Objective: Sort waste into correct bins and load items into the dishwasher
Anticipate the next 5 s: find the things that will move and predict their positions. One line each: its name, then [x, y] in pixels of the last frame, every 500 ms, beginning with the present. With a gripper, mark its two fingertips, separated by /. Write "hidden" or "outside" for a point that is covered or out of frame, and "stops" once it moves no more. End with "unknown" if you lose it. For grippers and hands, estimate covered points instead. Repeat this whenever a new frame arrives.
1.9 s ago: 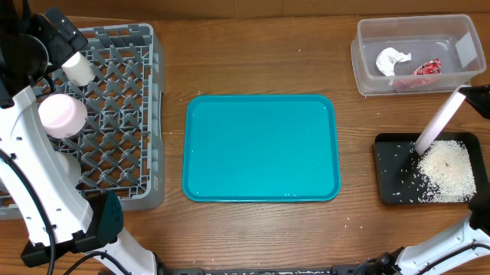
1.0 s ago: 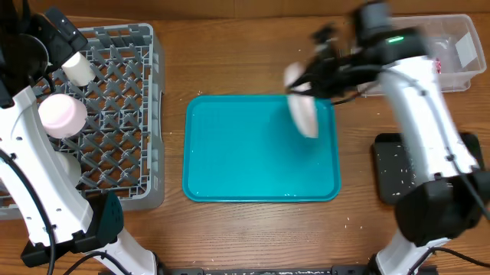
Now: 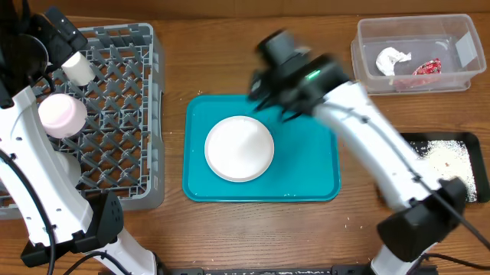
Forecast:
pale pink plate: [239, 149] [239, 149] [239, 149] [239, 149] [239, 149] [239, 149] [213, 112] [187, 75] [161, 37] [142, 34] [152, 37]
robot's left gripper: [29, 81]/[65, 42] [29, 81]/[65, 42] [68, 70]/[99, 33] [232, 92]/[272, 92] [256, 126]/[300, 130] [265, 146]/[285, 147] [273, 155]/[273, 155] [257, 91]/[258, 91] [179, 43]/[179, 43] [154, 44]/[155, 44] [161, 49]/[161, 49]
robot's right gripper: [262, 89]/[301, 100] [390, 55]/[421, 85] [415, 57]/[444, 89] stops

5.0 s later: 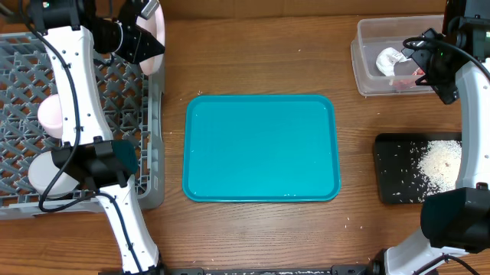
pale pink plate: [152, 37] [139, 44] [142, 50] stops
robot's left gripper: [161, 49]/[161, 49] [148, 53]/[148, 53] [139, 51]/[154, 53] [117, 55]/[135, 42] [138, 63]/[178, 67] [159, 157]/[199, 165] [157, 185]/[195, 192] [158, 201]/[195, 205] [162, 168]/[199, 177] [152, 159]/[191, 168] [142, 159]/[182, 165]

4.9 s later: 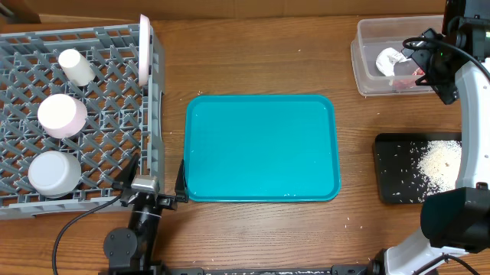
robot's right gripper: [415, 57]/[444, 89] [415, 57]/[444, 89] [415, 57]/[444, 89] [415, 57]/[444, 89] [423, 49]/[453, 84] [435, 40]/[466, 79] [377, 91]/[404, 113] [361, 139]/[383, 148] [355, 151]/[386, 157] [355, 155]/[393, 156] [364, 153]/[405, 154]

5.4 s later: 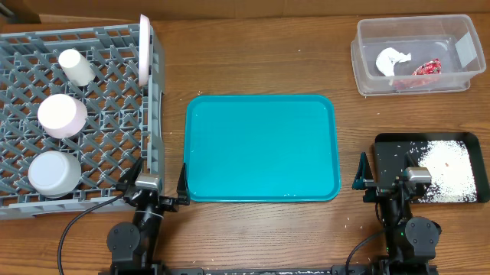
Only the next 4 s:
robot's left gripper: [143, 160]/[183, 165] [143, 160]/[183, 165] [139, 161]/[179, 164] [134, 162]/[175, 163] stops

